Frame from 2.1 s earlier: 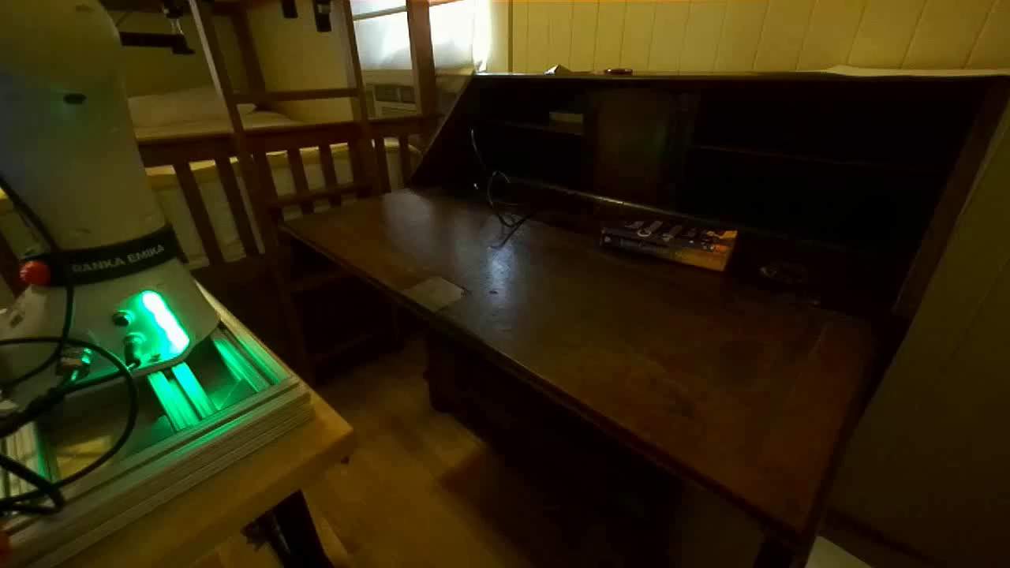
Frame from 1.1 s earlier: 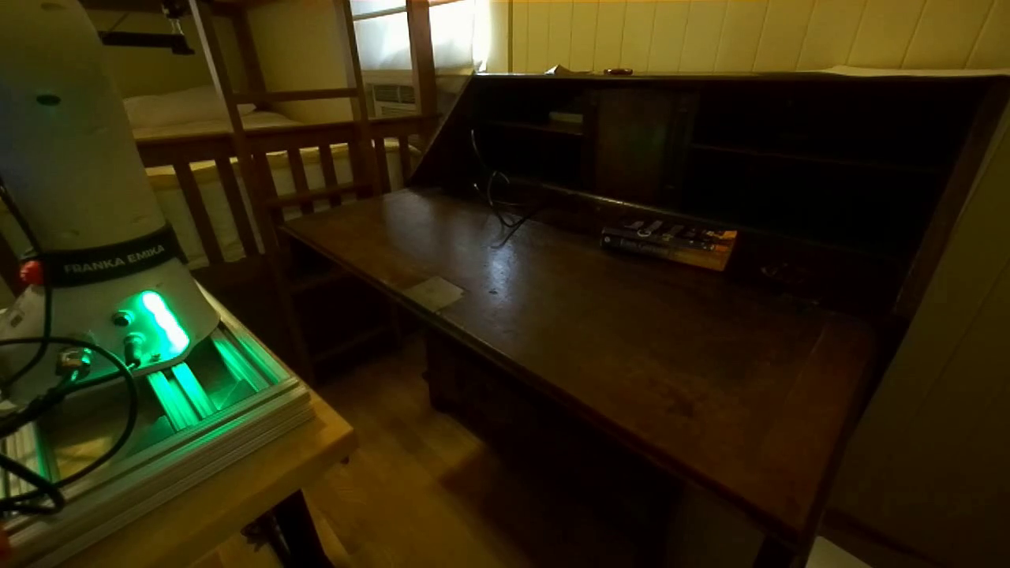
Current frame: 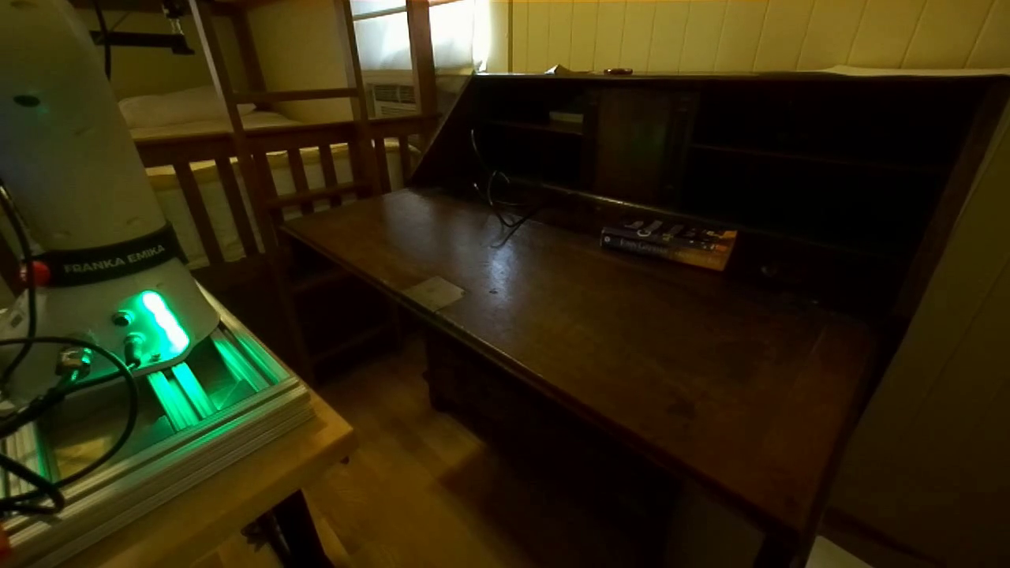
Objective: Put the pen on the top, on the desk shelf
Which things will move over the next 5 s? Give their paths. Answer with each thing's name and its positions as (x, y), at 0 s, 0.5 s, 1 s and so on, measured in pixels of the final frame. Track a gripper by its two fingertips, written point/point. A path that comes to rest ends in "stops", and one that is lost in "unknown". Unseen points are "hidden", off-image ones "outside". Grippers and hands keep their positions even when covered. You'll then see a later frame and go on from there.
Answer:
gripper: outside outside outside outside outside/(595, 6) (655, 5)/(608, 18) (654, 25)/(609, 37) (651, 49)/(607, 58) (640, 53)/(598, 61) (646, 64)/(606, 71) (633, 73)/(607, 74)

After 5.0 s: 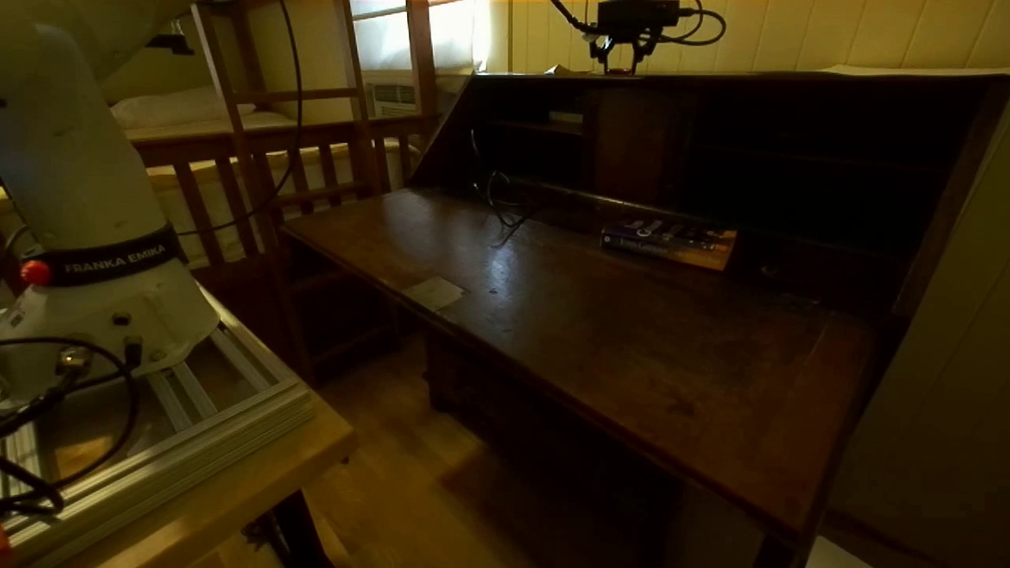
red pen: (617, 71) (617, 57) (615, 44) (601, 38) (586, 40) (570, 50) (553, 60) (528, 77) (502, 95) (515, 100) (528, 102)
gripper: (633, 73)/(607, 74) (623, 70)/(602, 69) (636, 26)/(613, 28) (601, 28)/(579, 26) outside/(587, 1) (599, 16)/(577, 16) (565, 46)/(545, 46) (500, 83)/(483, 85) (494, 85)/(478, 87) (529, 86)/(512, 88) (535, 95)/(519, 99)

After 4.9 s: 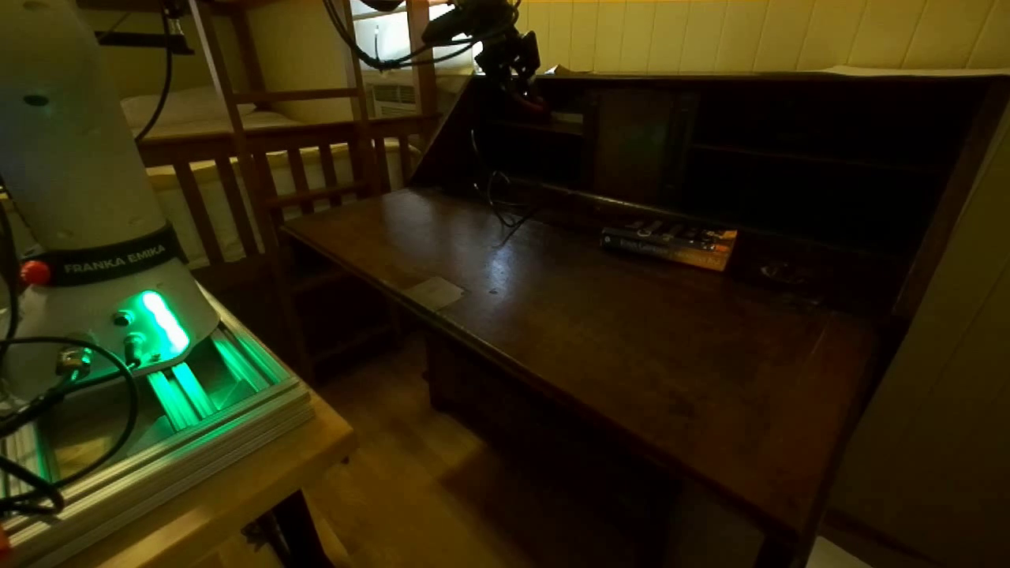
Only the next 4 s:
red pen: (529, 101) (527, 104) (551, 101) (550, 110) (558, 112) (560, 113) (563, 127) (566, 170) (568, 207)
gripper: (534, 96)/(518, 100) (530, 98)/(515, 101) (551, 92)/(539, 96) (558, 118)/(546, 122) (563, 118)/(552, 123) (565, 117)/(553, 123) (568, 118)/(554, 124) (573, 126)/(558, 131) (599, 123)/(583, 128)

